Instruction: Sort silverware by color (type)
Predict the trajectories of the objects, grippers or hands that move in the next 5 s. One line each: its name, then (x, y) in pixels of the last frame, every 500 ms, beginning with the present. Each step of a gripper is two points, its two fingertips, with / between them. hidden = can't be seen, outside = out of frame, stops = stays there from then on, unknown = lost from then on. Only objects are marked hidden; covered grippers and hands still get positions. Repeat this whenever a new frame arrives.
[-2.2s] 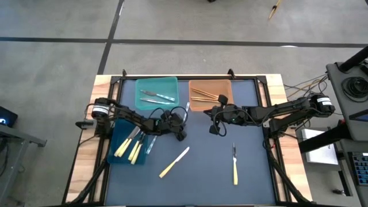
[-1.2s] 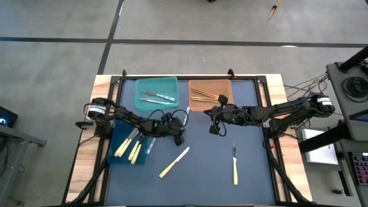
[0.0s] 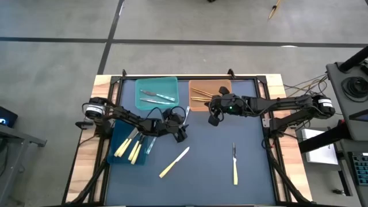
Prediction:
silver knife with pale patterned handle: (184, 121) (184, 121) (184, 122) (184, 121) (180, 118) (167, 97) (155, 85) (155, 84) (157, 85) stops
robot's left gripper: (184, 118)/(189, 124) (183, 119)/(187, 124) (184, 122)/(186, 124) (184, 124)/(185, 124) (181, 119)/(181, 119) (165, 97)/(165, 97) (156, 83)/(156, 83) (156, 83)/(156, 83) (161, 86)/(161, 87) stops
robot's right gripper: (204, 104)/(204, 104) (205, 105)/(205, 105) (205, 105)/(205, 105) (205, 106)/(205, 106) (211, 107)/(211, 107) (211, 102)/(211, 102) (214, 86)/(214, 86) stops

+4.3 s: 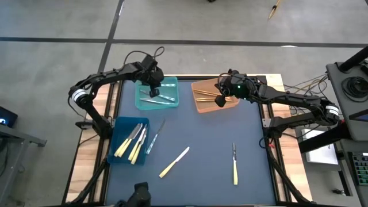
robot's left gripper: (161, 86)/(161, 86) (162, 87)/(162, 87) (162, 88)/(162, 89) (161, 87)/(161, 88) (165, 88)/(166, 89) (165, 91)/(166, 92) (167, 92)/(168, 94) (169, 95)/(169, 96) (170, 97)/(170, 98) stops
robot's right gripper: (215, 85)/(215, 85) (215, 85)/(215, 85) (215, 85)/(215, 85) (215, 85)/(215, 85) (212, 89)/(212, 89) (209, 97)/(209, 97) (204, 100)/(204, 100) (199, 109)/(199, 109) (199, 124)/(200, 124) (201, 134)/(201, 134) (206, 143)/(206, 143)

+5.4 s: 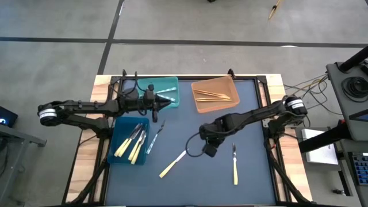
yellow-handled knife: (235, 164) (235, 164) (235, 164) (235, 164) (235, 164) (234, 164) (231, 161) (209, 144) (193, 137) (187, 141) (187, 140)
robot's left gripper: (171, 101)/(171, 102) (171, 103)/(171, 104) (171, 102)/(171, 104) (171, 102)/(171, 104) (171, 102)/(171, 104) (171, 102)/(171, 103) (171, 102)/(171, 103) (171, 100)/(171, 101) (171, 114)/(170, 116) (175, 125)/(173, 128) (188, 130)/(182, 139)
robot's right gripper: (211, 144)/(211, 144) (226, 155)/(226, 155) (242, 162)/(242, 162) (236, 166)/(238, 164) (231, 168)/(236, 164) (233, 164)/(235, 163) (232, 162)/(232, 162) (215, 148)/(215, 147) (190, 136)/(190, 136) (187, 142)/(187, 142) (187, 141)/(187, 141)

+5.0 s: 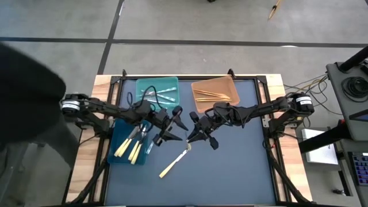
yellow-handled knife: (187, 140) (187, 139) (185, 144) (186, 156) (193, 165) stops
robot's left gripper: (188, 130)/(182, 139) (190, 135)/(188, 138) (190, 133)/(190, 133) (182, 128)/(182, 128) (179, 138)/(179, 138) (169, 154)/(169, 154) (171, 159)/(172, 162) (171, 157)/(173, 164) (170, 157)/(172, 163) (171, 157)/(172, 158) (172, 157)/(172, 157)
robot's right gripper: (187, 141)/(187, 141) (187, 139)/(187, 139) (187, 138)/(185, 135) (187, 134)/(185, 129) (198, 130)/(197, 126) (208, 142)/(207, 138) (212, 152)/(211, 148) stops

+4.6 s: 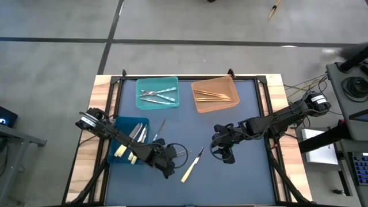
yellow-handled knife: (173, 158) (173, 158) (173, 158) (173, 158) (173, 158) (173, 158) (173, 158) (174, 157) (174, 156) (162, 150) (142, 139)
robot's left gripper: (172, 157)/(172, 158) (173, 157)/(173, 157) (176, 158)/(176, 159) (175, 160)/(175, 160) (171, 154)/(172, 161) (171, 154)/(173, 161) (171, 156)/(173, 161) (172, 158)/(172, 159) (174, 157)/(174, 158) (170, 151)/(170, 152) (140, 137)/(140, 138)

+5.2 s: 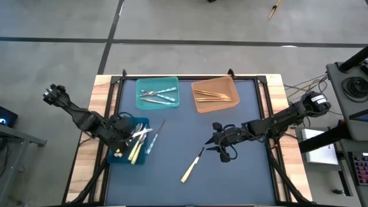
yellow-handled knife: (133, 135) (127, 135) (131, 138) (134, 141) stops
robot's left gripper: (132, 136)/(132, 137) (126, 136)/(127, 137) (128, 137)/(129, 138) (128, 138)/(129, 139) (128, 138)/(129, 139) (126, 138)/(129, 141) (138, 140)/(141, 143) (162, 139)/(163, 142) (160, 131)/(161, 134) (148, 113)/(149, 116) (140, 103)/(141, 105)
robot's right gripper: (206, 149)/(205, 145) (206, 149)/(205, 145) (206, 149)/(205, 145) (206, 149)/(205, 145) (206, 149)/(205, 145) (206, 149)/(205, 145) (206, 149)/(205, 145) (203, 143)/(203, 139) (195, 125)/(195, 124) (176, 116)/(176, 115) (164, 116)/(164, 115)

